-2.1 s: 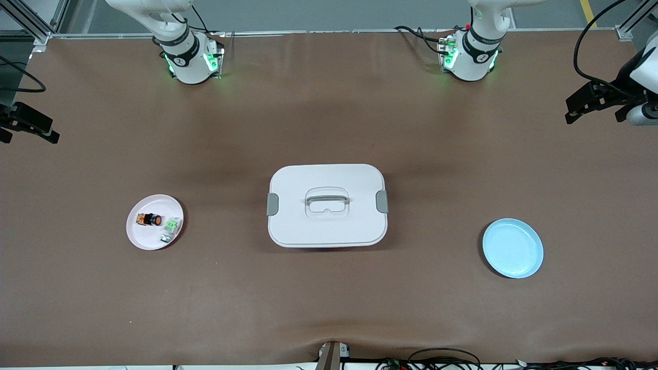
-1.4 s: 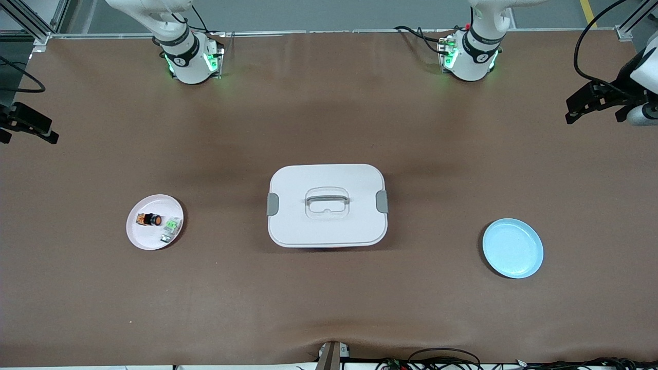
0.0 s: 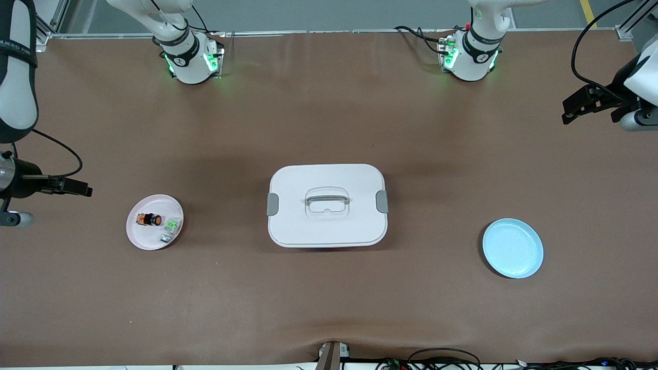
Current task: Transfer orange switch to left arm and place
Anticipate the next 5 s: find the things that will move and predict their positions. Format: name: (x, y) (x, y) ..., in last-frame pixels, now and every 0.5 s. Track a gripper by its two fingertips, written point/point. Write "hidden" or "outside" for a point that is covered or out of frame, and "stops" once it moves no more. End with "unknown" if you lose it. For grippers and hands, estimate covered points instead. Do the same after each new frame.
robot's right gripper: (54, 190)/(89, 192) (70, 208)/(103, 210) (98, 217)/(128, 219) (114, 216)/(141, 218) (125, 214)/(151, 217) (130, 215)/(155, 217) (132, 216)/(157, 218) (133, 217)/(158, 219) stops

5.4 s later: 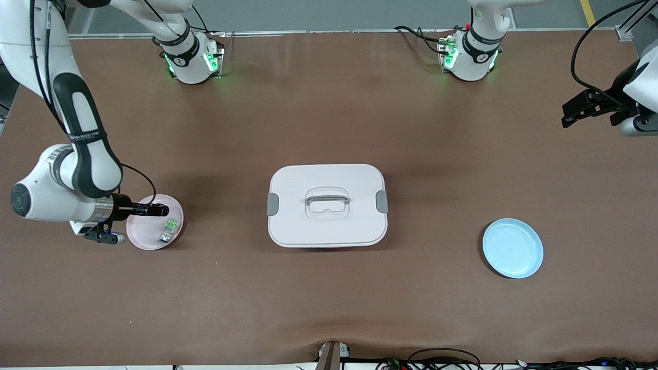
orange and black switch: hidden (186, 194) (223, 178) (268, 161) (305, 157) (330, 153) (355, 148) (380, 144) (379, 145) (379, 144) (386, 143)
robot's left gripper: (565, 124)/(609, 122) (564, 124)/(609, 122) (546, 123)/(588, 124) (506, 127)/(541, 134) (464, 136)/(493, 147) (429, 138)/(456, 152) (402, 147)/(425, 158) (385, 154)/(405, 163) (373, 151)/(391, 158) (371, 147)/(382, 151) (374, 145)/(383, 149)
robot's right gripper: (148, 209)/(164, 211) (176, 189)/(192, 198) (221, 172)/(235, 190) (265, 152)/(273, 177) (304, 146)/(307, 174) (347, 146)/(347, 175) (366, 145)/(365, 175) (381, 134)/(381, 164) (382, 134)/(382, 164) stops

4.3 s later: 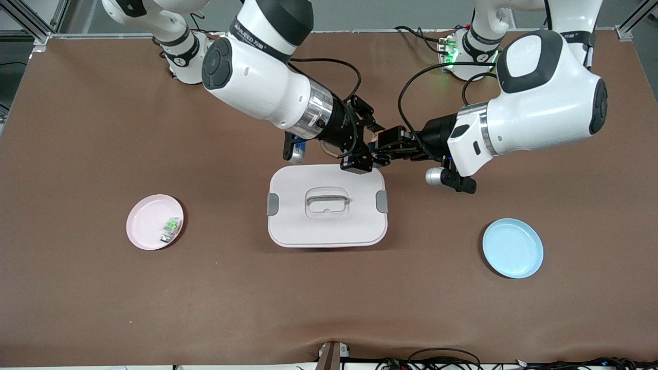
orange and black switch: (378, 145) (380, 142) (394, 145) (424, 159) (466, 178) hidden hidden hidden hidden hidden hidden
robot's left gripper: (369, 148)/(386, 154) (373, 145)/(383, 149) (385, 145)/(395, 149) (414, 156)/(424, 161) (460, 172)/(470, 178) (495, 192)/(505, 200) (503, 222)/(511, 231) (516, 240)/(521, 250) (511, 245)/(514, 255) (511, 244)/(513, 254) (507, 239)/(511, 260)
robot's right gripper: (383, 134)/(382, 164) (385, 131)/(384, 161) (383, 126)/(382, 166) (379, 128)/(380, 167) (317, 124)/(344, 147) (251, 154)/(287, 161) (194, 174)/(234, 172) (139, 190)/(185, 186) (105, 182)/(155, 179) (79, 187)/(128, 187) (46, 187)/(92, 190)

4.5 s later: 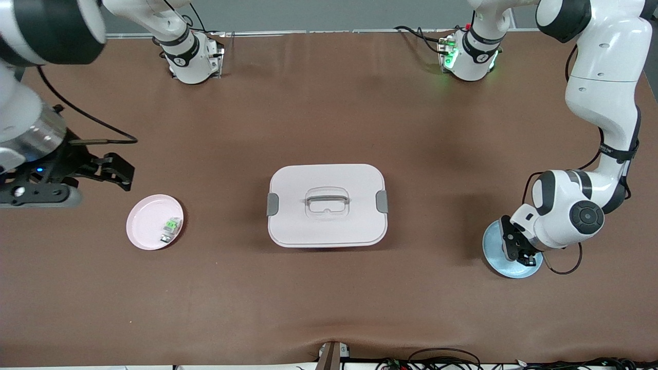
robot's left gripper: (511, 244)/(513, 254) (507, 239)/(511, 260) (511, 235)/(520, 263) (520, 220)/(541, 247) (520, 203)/(553, 217) (526, 198)/(562, 196) (551, 179)/(591, 174) (564, 143)/(608, 137) (553, 122)/(596, 118) (557, 113)/(601, 110) (556, 114)/(600, 111)
robot's right gripper: (79, 187)/(128, 187) (46, 187)/(92, 190) (31, 187)/(78, 192) (31, 187)/(78, 192) (30, 179)/(76, 184) (20, 175)/(62, 181) (27, 167)/(69, 171) (34, 160)/(75, 164) stops

